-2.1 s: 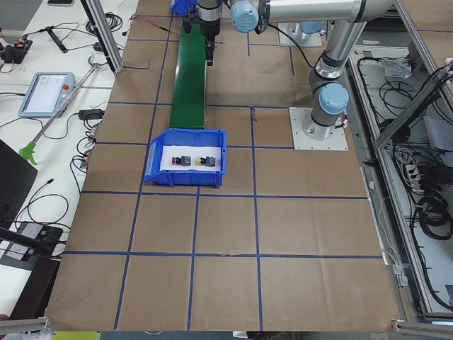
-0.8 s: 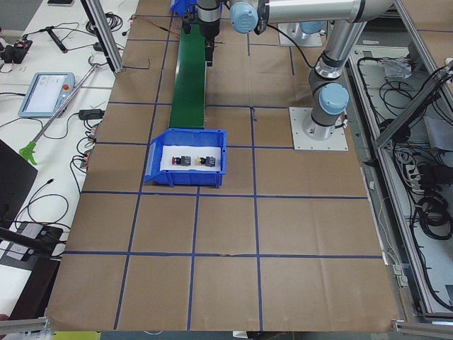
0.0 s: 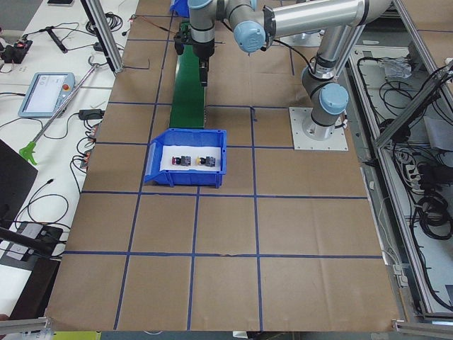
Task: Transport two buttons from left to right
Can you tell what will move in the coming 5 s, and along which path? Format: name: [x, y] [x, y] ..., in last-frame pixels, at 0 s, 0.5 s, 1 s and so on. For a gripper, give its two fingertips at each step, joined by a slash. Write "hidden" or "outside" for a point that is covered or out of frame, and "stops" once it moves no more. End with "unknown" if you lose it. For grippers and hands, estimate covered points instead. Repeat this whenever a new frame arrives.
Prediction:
yellow-capped push button: [206, 161] [206, 161] [206, 161] [206, 161] [206, 161] [206, 161] [206, 161] [206, 161] [206, 161] [205, 161] [198, 155]
robot's left gripper: [205, 83]/[206, 68] [207, 108]/[207, 90] [210, 134]/[209, 114] [205, 145]/[205, 126] [202, 152]/[203, 133] [203, 157]/[204, 139] [205, 162]/[205, 144] [206, 166]/[206, 148] [209, 168]/[209, 151] [209, 169]/[209, 154] [208, 165]/[208, 158]

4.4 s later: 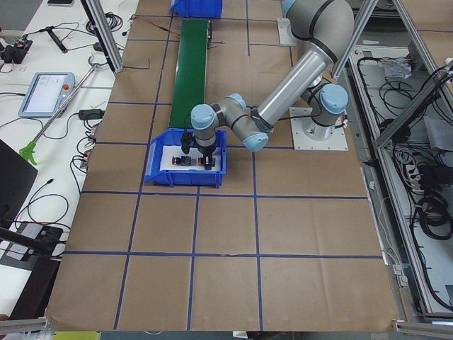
yellow-capped push button: [206, 161] [199, 156] [191, 150] [183, 140] [174, 116] [177, 107] [179, 99] [181, 100] [183, 102] [184, 100] [185, 97]
robot's left gripper: [209, 169]/[209, 153] [208, 165]/[208, 158] [198, 162]/[199, 154] [185, 145]/[186, 137] [177, 119]/[178, 111] [177, 99]/[179, 93] [182, 103]/[183, 97] [185, 107]/[187, 101] [187, 108]/[188, 102] [183, 106]/[186, 93] [179, 88]/[183, 74]

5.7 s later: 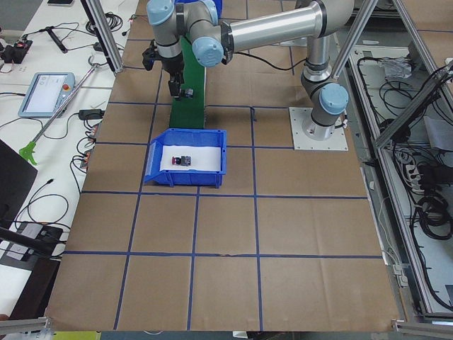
yellow-capped push button: [185, 93] [185, 89] [186, 86] [186, 83] [186, 79] [187, 76] [187, 73] [187, 70] [187, 67] [188, 63] [188, 61]
red-capped push button: [181, 161] [181, 161] [181, 161] [181, 161] [181, 161] [181, 161] [181, 160] [180, 157] [180, 154] [179, 149] [181, 128]
robot's left gripper: [179, 101]/[182, 85] [181, 134]/[184, 115] [179, 146]/[182, 127] [174, 156]/[177, 137] [175, 165]/[178, 147] [179, 169]/[182, 152] [181, 171]/[183, 155] [181, 167]/[182, 159] [178, 165]/[179, 157] [179, 153]/[180, 145] [178, 131]/[179, 123]

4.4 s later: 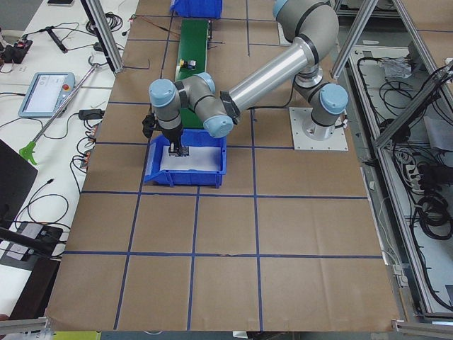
yellow-capped push button: [188, 64] [188, 61] [188, 58] [188, 56] hidden hidden hidden hidden hidden [190, 40] [190, 38]
red-capped push button: [179, 151] [181, 130] [182, 109] [183, 94] [184, 100] [184, 106] [185, 108] [185, 106] [185, 104] [186, 101] [186, 98]
robot's left gripper: [178, 155]/[179, 147] [178, 134]/[180, 127] [176, 106]/[178, 99] [184, 99]/[185, 93] [188, 107]/[189, 101] [186, 112]/[187, 106] [184, 114]/[186, 106] [180, 111]/[184, 96] [188, 92]/[192, 77] [208, 66]/[209, 51] [217, 62]/[217, 48]
robot's right gripper: outside outside outside outside outside outside [218, 0]/outside [201, 11]/[202, 2] [186, 18]/[188, 10] [183, 26]/[185, 19] [187, 33]/[190, 25]

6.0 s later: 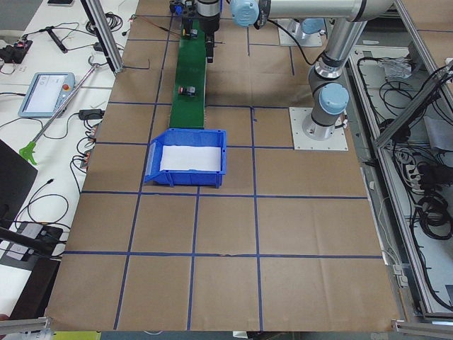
red-capped push button: [187, 91] [187, 87] [187, 83] [188, 80] [188, 77] [188, 74] [189, 71] [189, 68] [189, 65] [190, 62] [190, 59]
robot's right gripper: [190, 38]/[191, 31] [191, 32]/[192, 28] [191, 3]/outside outside outside outside [209, 2]/outside [209, 3]/outside [210, 4]/outside [209, 1]/outside outside

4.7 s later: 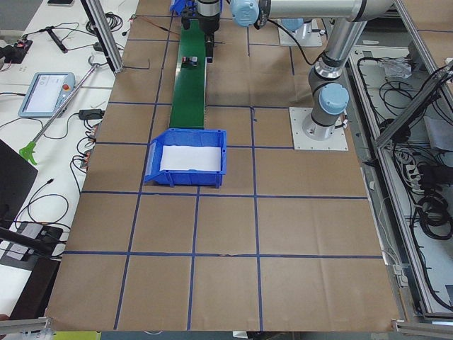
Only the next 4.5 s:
red-capped push button: [190, 60] [190, 57] [190, 54] [190, 52] [190, 49] [190, 46] [191, 43] [191, 41] [191, 38] [192, 36]
robot's right gripper: outside outside outside outside [196, 0]/outside [197, 16]/[199, 7] [194, 24]/[196, 16] [191, 31]/[193, 23] [192, 37]/[193, 28] [190, 41]/[192, 33]

